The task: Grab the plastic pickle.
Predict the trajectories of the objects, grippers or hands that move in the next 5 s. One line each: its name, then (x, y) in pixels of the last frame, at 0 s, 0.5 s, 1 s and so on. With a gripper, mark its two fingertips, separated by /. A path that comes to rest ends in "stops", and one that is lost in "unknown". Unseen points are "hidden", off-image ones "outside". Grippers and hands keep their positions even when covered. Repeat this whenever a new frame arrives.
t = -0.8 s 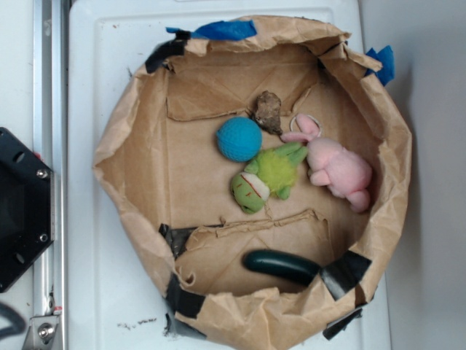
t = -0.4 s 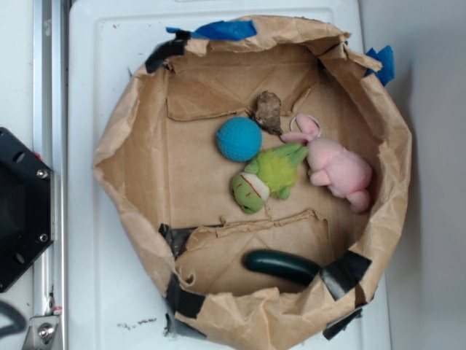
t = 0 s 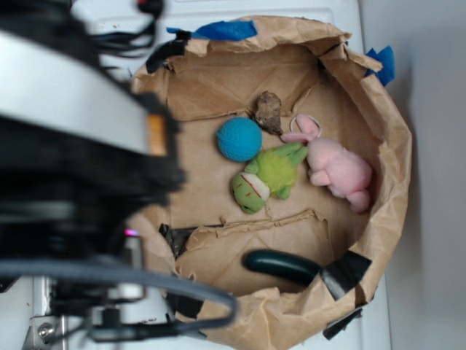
green plush frog: (267, 175) (267, 175) (267, 175) hidden hidden hidden hidden hidden (278, 182) (278, 182) hidden
black robot gripper: (149, 120)/(142, 193) (194, 107)/(185, 175) (238, 94)/(229, 157) (267, 114)/(256, 173) (284, 155)/(272, 212) (289, 169)/(275, 225) (294, 183)/(278, 237) (292, 196)/(275, 249) (280, 181)/(261, 238) (278, 174)/(258, 232) (293, 199)/(273, 253)

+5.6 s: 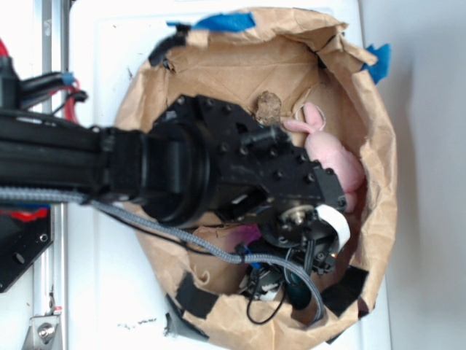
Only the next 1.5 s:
dark green plastic pickle: (292, 272) (299, 268) (279, 250) (250, 204)
black robot gripper: (311, 230)/(290, 279) (308, 249)/(296, 279) (286, 234)/(276, 263) (256, 187)/(248, 219)

